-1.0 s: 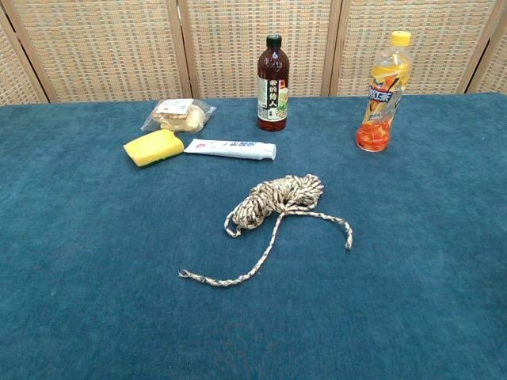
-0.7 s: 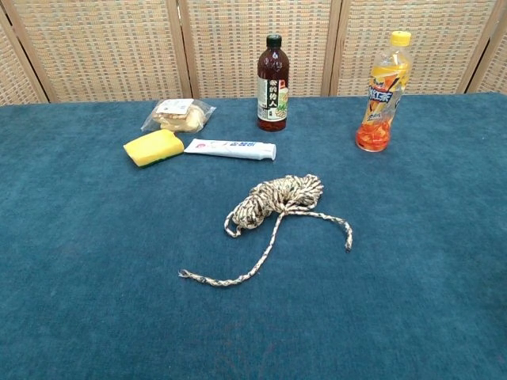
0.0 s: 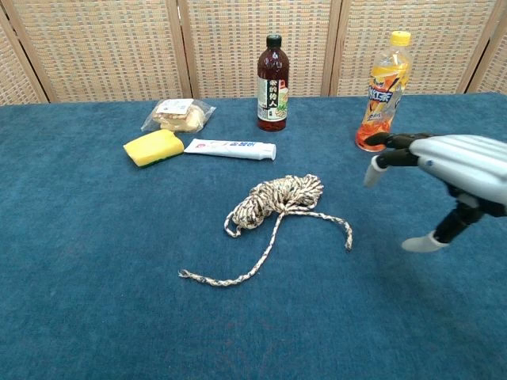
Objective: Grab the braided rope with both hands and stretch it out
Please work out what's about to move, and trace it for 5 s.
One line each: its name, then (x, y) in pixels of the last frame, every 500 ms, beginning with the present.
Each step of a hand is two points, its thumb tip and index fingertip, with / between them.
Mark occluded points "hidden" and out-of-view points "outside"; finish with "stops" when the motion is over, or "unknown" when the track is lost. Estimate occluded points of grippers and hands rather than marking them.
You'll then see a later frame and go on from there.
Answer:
left robot hand: outside outside outside outside outside outside outside outside (72, 268)/(109, 208) (156, 276)/(181, 238) (200, 269)/(215, 256)
right robot hand: (405, 245)/(368, 184) (332, 245)/(301, 222) (339, 236)/(313, 226) (351, 232)/(328, 225) (355, 240)/(338, 234) (350, 242)/(341, 238) (344, 240)/(339, 238) (343, 238)/(338, 236) (346, 226)/(342, 223) stops

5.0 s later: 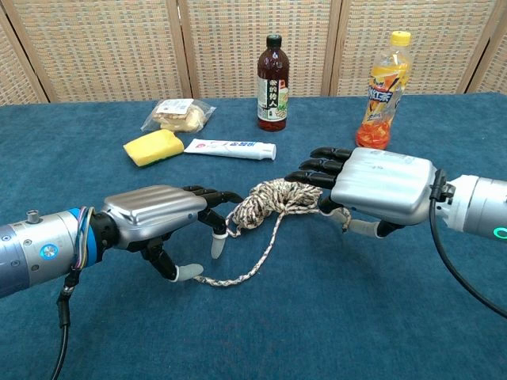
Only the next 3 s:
braided rope bundle: (275, 211) (275, 211) (276, 211) (274, 209) (269, 207) (255, 199) (230, 187)
left robot hand: (200, 269)/(215, 256) (199, 282)/(213, 271) (202, 287)/(208, 279) (201, 283)/(202, 275) (175, 258)/(176, 251) (119, 213)/(118, 207) outside
right robot hand: (349, 225)/(345, 221) (351, 225)/(346, 221) (355, 224)/(350, 220) (356, 225)/(351, 221) (360, 219)/(355, 216) (379, 201)/(374, 196) (414, 184)/(409, 180)

